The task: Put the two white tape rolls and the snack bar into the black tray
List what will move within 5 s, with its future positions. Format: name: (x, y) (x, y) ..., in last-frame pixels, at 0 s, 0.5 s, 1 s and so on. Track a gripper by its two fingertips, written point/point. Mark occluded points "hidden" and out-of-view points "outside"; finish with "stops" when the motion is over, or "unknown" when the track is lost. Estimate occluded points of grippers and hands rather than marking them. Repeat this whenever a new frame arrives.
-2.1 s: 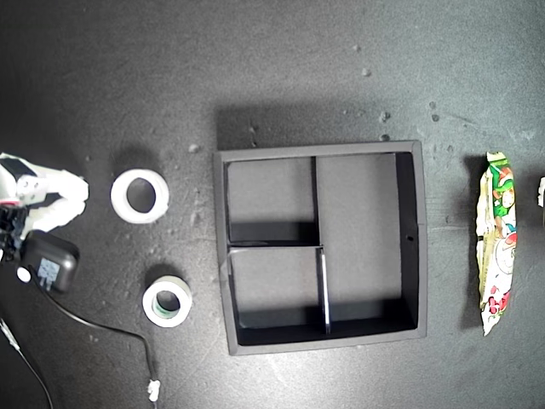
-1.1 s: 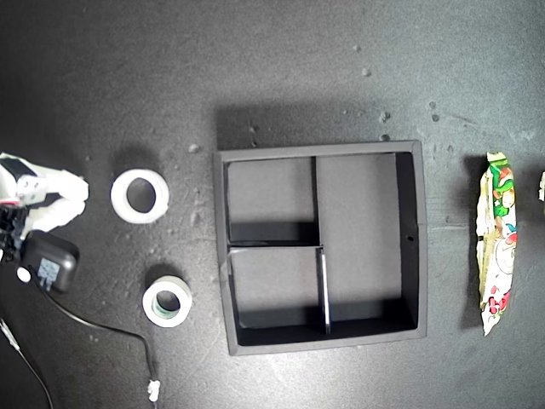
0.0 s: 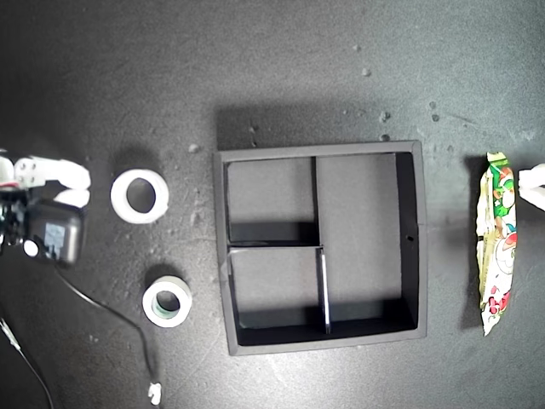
larger white tape roll: (140, 196) (140, 196) (138, 197) (144, 198) (180, 216) (222, 248) (246, 241) (269, 225) (287, 224) stops
colorful wrapped snack bar: (496, 240) (496, 240) (496, 239) (495, 238) (495, 238) (495, 238) (495, 238) (501, 241) (497, 239) (447, 219) (424, 222)
left gripper: (89, 181)/(88, 197) (130, 203)/(116, 229) (144, 206)/(126, 234) (149, 203)/(136, 225) (182, 226)/(172, 249) (225, 256)/(214, 279) (253, 245)/(243, 269) (271, 220)/(259, 246) (242, 217)/(221, 253) (191, 282)/(163, 317) (175, 324)/(149, 353)
right gripper: (519, 178)/(519, 191) (516, 181)/(516, 195) (508, 182)/(511, 203) (504, 190)/(512, 213) (496, 218)/(517, 228) (476, 230)/(510, 238) (474, 228)/(499, 242) (480, 231)/(498, 242) (481, 226)/(494, 236) (427, 197)/(442, 207) (400, 202)/(416, 212)

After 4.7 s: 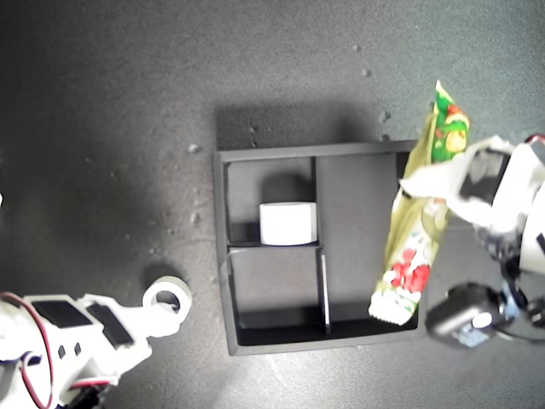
smaller white tape roll: (167, 301) (167, 301) (165, 299) (162, 297) (159, 294) (170, 305) (221, 321) (273, 317) (286, 306) (289, 301) (295, 299)
colorful wrapped snack bar: (421, 210) (426, 231) (411, 235) (391, 234) (371, 234) (359, 229) (354, 227) stops
left gripper: (177, 320)/(150, 350) (174, 327)/(148, 355) (170, 319)/(149, 345) (166, 307)/(151, 332) (163, 295)/(152, 319) (174, 306)/(164, 328) (225, 321)/(229, 346) (270, 325)/(284, 353) (234, 308)/(243, 336) (153, 265)/(152, 288) (97, 219)/(91, 239)
right gripper: (400, 183)/(416, 193) (400, 214)/(416, 224) (385, 222)/(401, 232) (365, 225)/(382, 234) (345, 229)/(363, 236) (346, 218)/(372, 228) (391, 183)/(406, 195) (426, 162)/(431, 175) (483, 152)/(486, 170) (536, 143)/(537, 164) outside

